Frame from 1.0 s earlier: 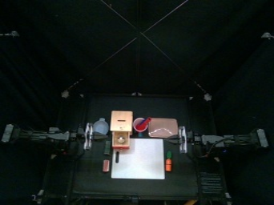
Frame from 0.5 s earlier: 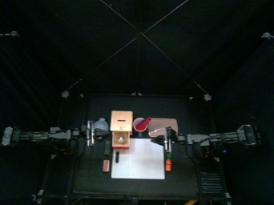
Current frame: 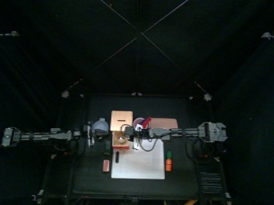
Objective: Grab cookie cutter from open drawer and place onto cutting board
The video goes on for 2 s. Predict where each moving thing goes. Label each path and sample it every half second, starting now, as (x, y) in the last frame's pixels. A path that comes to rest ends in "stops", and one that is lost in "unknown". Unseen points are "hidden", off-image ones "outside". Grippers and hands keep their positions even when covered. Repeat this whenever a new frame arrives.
metal cookie cutter: (121, 140) (121, 140) (121, 140) (122, 139) (138, 144)
robot's left gripper: (105, 133) (105, 130) (102, 127) stops
robot's right gripper: (129, 139) (121, 138) (121, 138) (122, 138) (137, 140)

